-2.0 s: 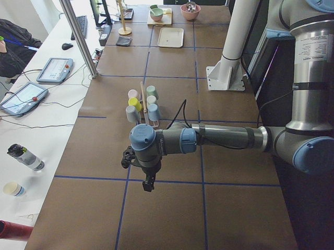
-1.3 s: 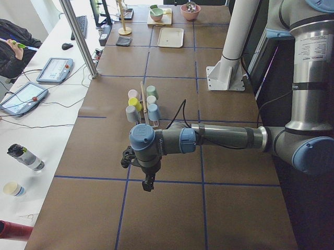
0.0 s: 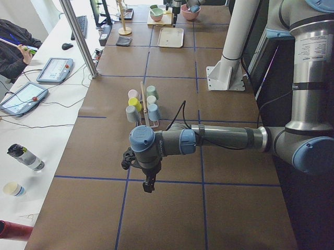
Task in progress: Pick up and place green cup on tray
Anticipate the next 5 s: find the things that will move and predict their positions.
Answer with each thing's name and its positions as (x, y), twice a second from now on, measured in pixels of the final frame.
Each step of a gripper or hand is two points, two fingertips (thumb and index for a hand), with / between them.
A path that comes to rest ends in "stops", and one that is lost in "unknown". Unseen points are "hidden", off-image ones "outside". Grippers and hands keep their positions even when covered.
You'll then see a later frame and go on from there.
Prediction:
cream tray: (171, 37) (171, 37) (171, 38) (171, 39) (170, 40) (167, 42) (165, 46) (166, 62) (168, 72) (169, 75) (170, 77)
human hand: (27, 49)/(19, 46) (26, 49)/(18, 46) (24, 47)/(17, 44) (19, 44)/(11, 40) (14, 41)/(7, 38) (8, 39)/(3, 37) (3, 38)/(0, 36) (2, 39)/(0, 36) (3, 38)/(0, 35) (6, 37)/(2, 34) (10, 36)/(5, 33)
robot's right gripper: (175, 28)/(175, 24) (174, 30)/(175, 27) (174, 30)/(174, 28) (175, 31)/(175, 30) (175, 30)/(175, 30) (171, 31)/(171, 31) (165, 35)/(165, 35) (168, 49)/(168, 49) (172, 60)/(172, 59) (174, 62)/(174, 62) (173, 63)/(174, 62)

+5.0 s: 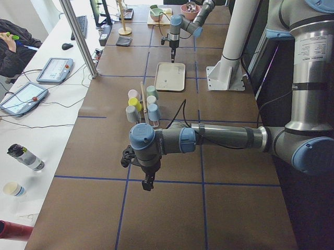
human hand: (10, 36)/(5, 33) (19, 41)/(12, 39) (25, 45)/(17, 43) (26, 46)/(19, 43) (28, 47)/(20, 44) stops
robot's left gripper: (152, 187)/(158, 168) (152, 187)/(158, 168) (151, 186)/(158, 168) (151, 187)/(158, 168) (143, 183)/(151, 165) (137, 179)/(147, 162) (135, 171)/(145, 154) (121, 138)/(136, 128) (119, 108)/(136, 106) (123, 86)/(140, 88) (138, 77)/(151, 84)
robot's right gripper: (173, 63)/(173, 62) (170, 61)/(171, 56) (161, 46)/(162, 41) (157, 25)/(156, 19) (164, 9)/(161, 4) (172, 1)/outside (176, 1)/outside stops

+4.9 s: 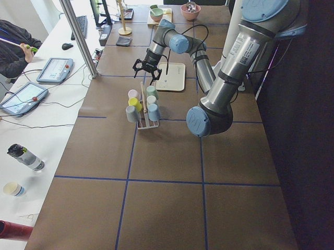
human hand: (29, 48)/(21, 44) (29, 48)/(21, 44) (28, 47)/(20, 44) (28, 47)/(20, 44) (27, 46)/(18, 43) (22, 43)/(14, 40) (17, 41)/(9, 38) (12, 39)/(5, 36) (6, 37)/(1, 34) (3, 37)/(0, 35) (2, 38)/(0, 36)
robot's left gripper: (135, 79)/(149, 85) (144, 77)/(156, 84) (147, 80)/(158, 88) (148, 83)/(158, 90) (148, 85)/(157, 93) (146, 88)/(156, 96) (146, 92)/(155, 99) (147, 94)/(156, 101) (147, 94)/(154, 100) (147, 93)/(153, 98) (147, 90)/(153, 96)

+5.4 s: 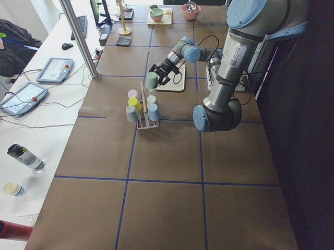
green cup: (152, 80) (153, 75) (156, 67) (161, 58) (162, 55) (163, 62) (165, 71) (167, 72) stops
human hand: (2, 39)/(0, 36) (4, 37)/(1, 33) (7, 36)/(3, 33) (11, 38)/(4, 34) (13, 38)/(4, 34) (16, 43)/(12, 39) (20, 48)/(22, 44) (21, 51)/(25, 47) (21, 54)/(27, 50) stops
robot's left gripper: (148, 82)/(154, 88) (147, 74)/(154, 80) (151, 67)/(159, 72) (155, 56)/(162, 57) (155, 53)/(161, 50) (155, 67)/(162, 62) (160, 73)/(166, 68) (162, 71)/(169, 66) stops

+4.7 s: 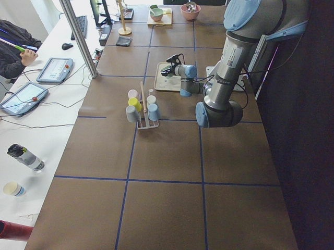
human hand: (21, 54)/(27, 50) (21, 54)/(27, 50) (21, 53)/(26, 49) (20, 53)/(25, 49) (18, 52)/(23, 47) (15, 49)/(19, 44) (11, 46)/(14, 41) (3, 41)/(6, 36) (2, 40)/(7, 35) (4, 39)/(8, 35) (8, 42)/(12, 37)
robot's left gripper: (162, 71)/(169, 67) (162, 72)/(169, 67) (162, 71)/(170, 67) (162, 71)/(171, 66) (161, 68)/(170, 62) (156, 66)/(166, 60) (150, 60)/(162, 58) (144, 63)/(157, 64) (135, 69)/(149, 71) (116, 98)/(131, 94) (117, 148)/(128, 134)

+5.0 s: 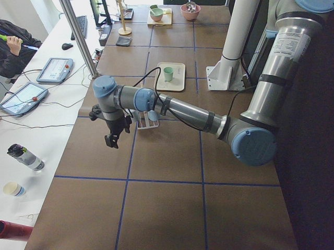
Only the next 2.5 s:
human hand: (8, 42)/(13, 37) (6, 40)/(10, 36) (3, 39)/(7, 34) (2, 38)/(5, 34) (5, 40)/(8, 35) (8, 42)/(12, 37)
robot's left gripper: (118, 150)/(129, 136) (140, 183)/(147, 165) (153, 187)/(158, 169) (158, 183)/(162, 165) stops

